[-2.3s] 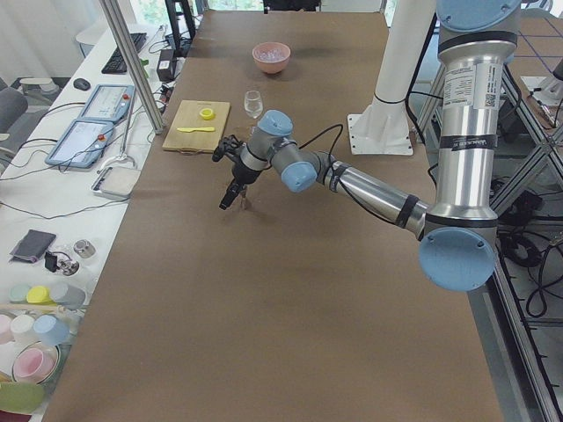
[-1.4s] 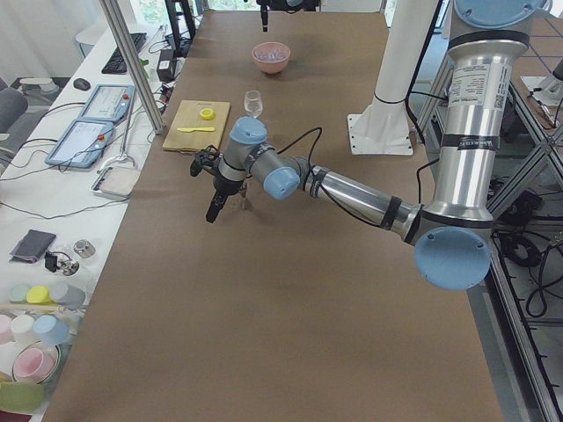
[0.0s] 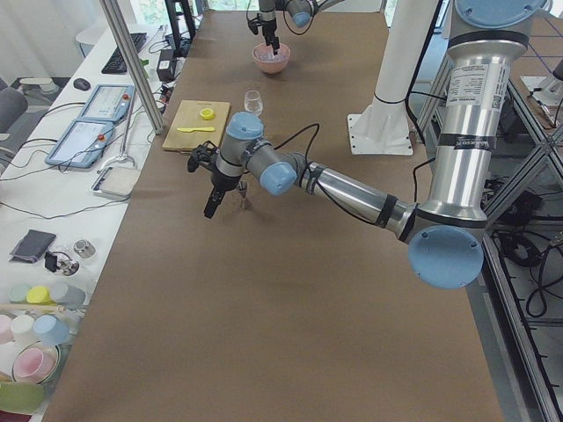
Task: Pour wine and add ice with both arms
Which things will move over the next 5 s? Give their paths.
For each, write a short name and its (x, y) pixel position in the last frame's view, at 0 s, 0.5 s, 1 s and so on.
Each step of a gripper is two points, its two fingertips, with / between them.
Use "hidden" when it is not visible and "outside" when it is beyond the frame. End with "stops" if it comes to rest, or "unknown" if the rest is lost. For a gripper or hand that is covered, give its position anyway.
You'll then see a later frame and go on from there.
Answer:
clear ice cube: (274, 57) (274, 57) (274, 57) (274, 57) (274, 57) (269, 50) (264, 42) (264, 52) (265, 62) (264, 72) (261, 82)
robot's left gripper: (208, 217)/(219, 197) (208, 217)/(219, 197) (207, 216)/(218, 196) (207, 216)/(218, 196) (206, 216)/(217, 196) (206, 215)/(217, 195) (209, 219)/(220, 198) (202, 233)/(214, 213) (195, 247)/(212, 227) (193, 258)/(209, 238) (192, 262)/(208, 241)
robot's right gripper: (276, 56)/(268, 48) (273, 59)/(265, 51) (274, 59)/(268, 52) (275, 59)/(270, 53) (275, 59)/(272, 56) (272, 56)/(270, 54) (265, 46)/(263, 44) (260, 42)/(259, 40) (261, 49)/(261, 48) (266, 75)/(266, 74) (262, 86)/(262, 85)

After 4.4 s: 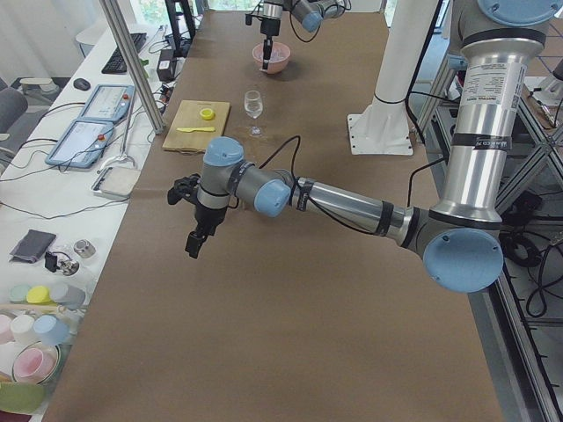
clear ice cube: (265, 69) (262, 80) (259, 87) (256, 90) (255, 96) (254, 108) stops
robot's left gripper: (194, 256)/(210, 235) (192, 262)/(208, 241) (191, 263)/(207, 242) (191, 264)/(206, 243) (190, 263)/(206, 242) (190, 259)/(206, 238) (193, 260)/(208, 238) (197, 272)/(211, 249) (209, 285)/(220, 259) (231, 298)/(238, 267) (236, 303)/(242, 271)
robot's right gripper: (265, 69)/(265, 68) (264, 84)/(263, 83) (260, 88)/(260, 87) (257, 90)/(257, 89) (256, 91)/(256, 89) (251, 77)/(252, 74) (244, 42)/(245, 40) (243, 22)/(242, 16) (257, 20)/(255, 11) (269, 17)/(269, 9) (275, 13)/(275, 6)

